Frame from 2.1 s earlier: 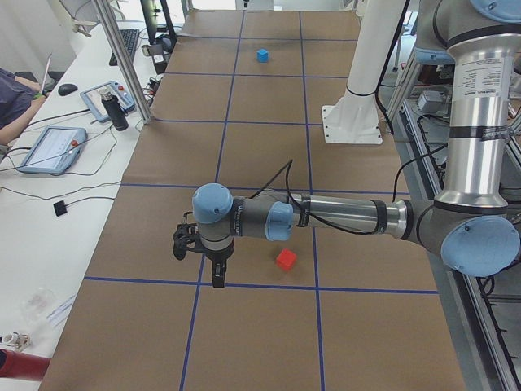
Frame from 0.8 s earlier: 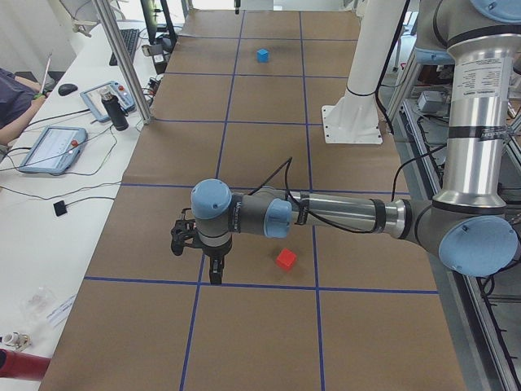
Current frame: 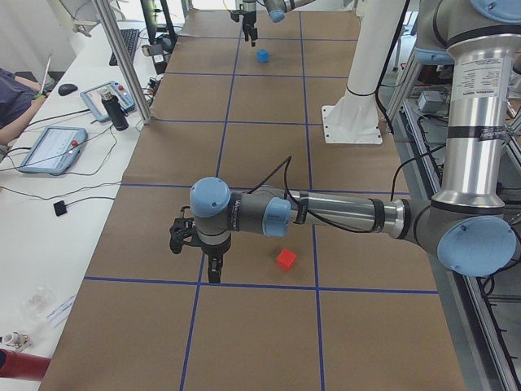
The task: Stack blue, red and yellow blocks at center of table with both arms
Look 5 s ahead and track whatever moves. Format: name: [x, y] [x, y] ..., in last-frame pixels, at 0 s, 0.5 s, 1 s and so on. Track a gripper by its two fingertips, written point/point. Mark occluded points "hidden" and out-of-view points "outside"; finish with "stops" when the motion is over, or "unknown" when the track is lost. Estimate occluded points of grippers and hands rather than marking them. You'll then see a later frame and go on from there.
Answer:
blue block: [262, 55] [262, 55] [262, 55] [257, 55] [247, 54] [240, 60] [241, 80] [242, 100] [244, 115] [247, 118] [247, 118]
robot's right gripper: [254, 48]/[247, 43] [261, 54]/[254, 49] [263, 58]/[257, 52] [263, 59]/[258, 55] [255, 55]/[252, 52] [234, 65]/[232, 60] [232, 101]/[233, 95] [239, 117]/[240, 110] [243, 120]/[243, 114] [242, 122]/[243, 112] [233, 112]/[235, 102]

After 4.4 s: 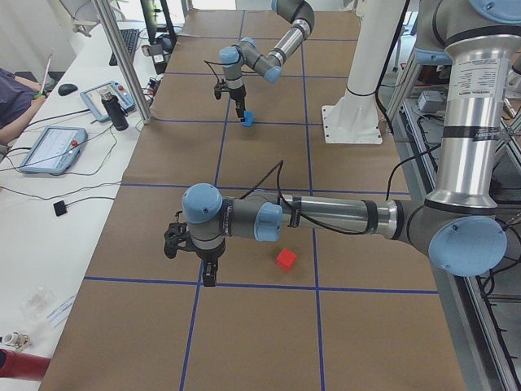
red block: [286, 260] [286, 260] [286, 260] [286, 260] [286, 260] [286, 260] [286, 260] [286, 260] [286, 260] [286, 260] [278, 241]
robot's left gripper: [212, 281]/[216, 252] [210, 278]/[214, 250] [223, 277]/[224, 249] [256, 282]/[259, 256] [271, 267]/[280, 245] [279, 260]/[292, 240] [280, 267]/[293, 247] [280, 271]/[293, 251] [279, 272]/[291, 253] [282, 268]/[289, 256] [275, 237]/[282, 226]
robot's right gripper: [243, 122]/[243, 114] [237, 116]/[238, 106] [220, 91]/[224, 82] [216, 71]/[219, 63] [217, 65]/[218, 57] stops

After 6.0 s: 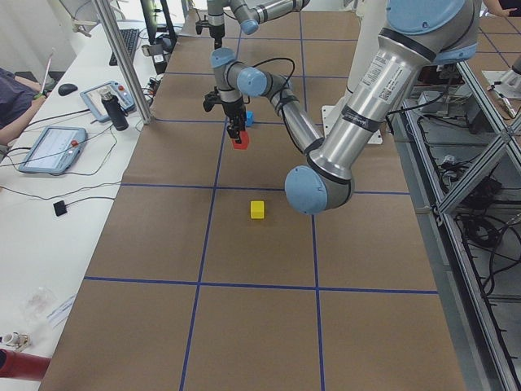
red block: [240, 140] [239, 122] [240, 110] [244, 109] stops
robot's left gripper: [239, 146]/[243, 137] [242, 120]/[245, 112] [240, 115]/[243, 107] [245, 112]/[248, 105] [245, 112]/[249, 105] [244, 114]/[247, 107] [244, 114]/[247, 107] [244, 113]/[247, 106] [245, 113]/[248, 106] [245, 113]/[250, 101] [243, 107]/[247, 94]
robot's right gripper: [219, 64]/[219, 56] [217, 49]/[217, 41] [221, 39]/[221, 31] stops

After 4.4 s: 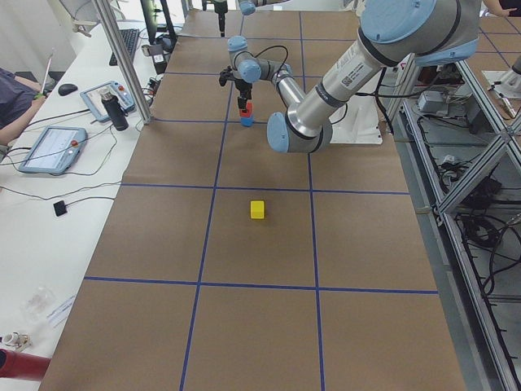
robot's left gripper: [245, 113]/[250, 101] [244, 109]/[249, 96] [246, 116]/[249, 102] [258, 159]/[261, 143] [267, 192]/[268, 175] [263, 204]/[263, 186] [258, 209]/[261, 192] [256, 214]/[259, 197] [253, 217]/[256, 200] [253, 219]/[256, 202] [253, 216]/[255, 206]

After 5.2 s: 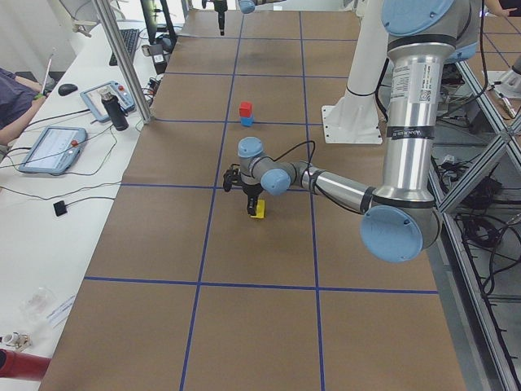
yellow block: [257, 209] [247, 171] [237, 134] [236, 104] [238, 96] [240, 97] [242, 99] stops
robot's left gripper: [253, 214]/[254, 204] [244, 191]/[245, 181] [232, 135]/[234, 127] [230, 104]/[233, 97] [237, 101]/[240, 94] [240, 103]/[242, 96] [239, 105]/[241, 98] [240, 105]/[243, 98] [241, 105]/[243, 99] [240, 106]/[244, 94] [238, 103]/[242, 91]

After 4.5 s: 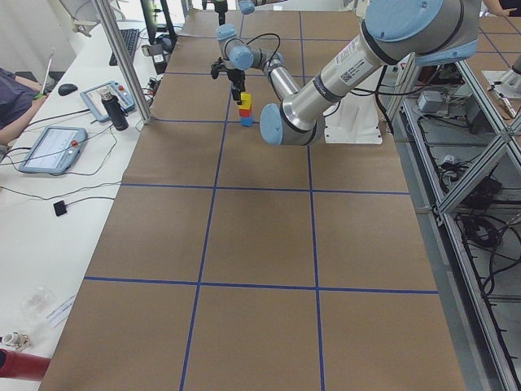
robot's left gripper: [240, 106]/[244, 93] [238, 103]/[242, 91] [237, 111]/[241, 98] [217, 169]/[228, 153] [205, 234]/[218, 211] [202, 280]/[214, 253] [201, 300]/[213, 271] [204, 306]/[214, 276] [216, 294]/[221, 264] [219, 289]/[223, 259] [218, 288]/[222, 258]
robot's right gripper: [222, 37]/[223, 29] [223, 37]/[222, 29] [221, 36]/[221, 27] [225, 35]/[224, 26] [232, 24]/[232, 17] [244, 14]/[245, 8] [254, 12]/[254, 7] [257, 12]/[258, 7] stops

